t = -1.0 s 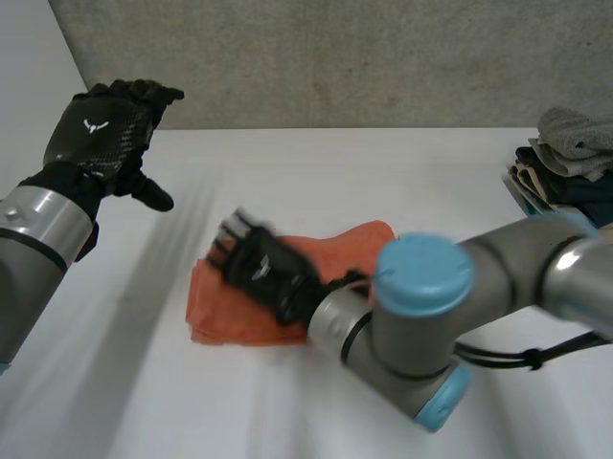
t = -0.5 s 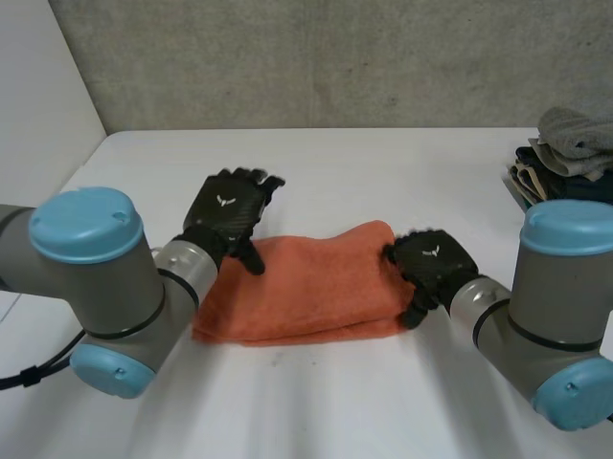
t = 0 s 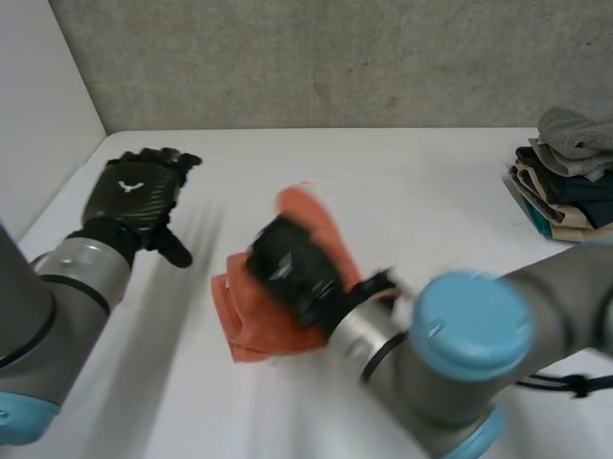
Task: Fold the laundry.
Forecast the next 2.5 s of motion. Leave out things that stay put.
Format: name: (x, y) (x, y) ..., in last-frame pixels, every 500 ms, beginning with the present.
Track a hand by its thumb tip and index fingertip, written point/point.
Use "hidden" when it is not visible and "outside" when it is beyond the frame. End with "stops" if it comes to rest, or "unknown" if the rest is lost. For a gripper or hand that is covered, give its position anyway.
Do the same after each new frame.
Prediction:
orange towel: (286, 287) (284, 295) (277, 301) (273, 298) (270, 293) (266, 288)
left black robot hand: (186, 262)/(199, 161) (263, 248)/(285, 152) (240, 316)/(251, 232) (247, 307)/(271, 219) (268, 273)/(313, 177) (290, 239)/(354, 136)
right black robot hand: (280, 295)/(249, 258) (347, 259)/(326, 177) (327, 314)/(298, 238) (309, 324)/(280, 262) (298, 318)/(272, 268) (286, 312)/(263, 273)

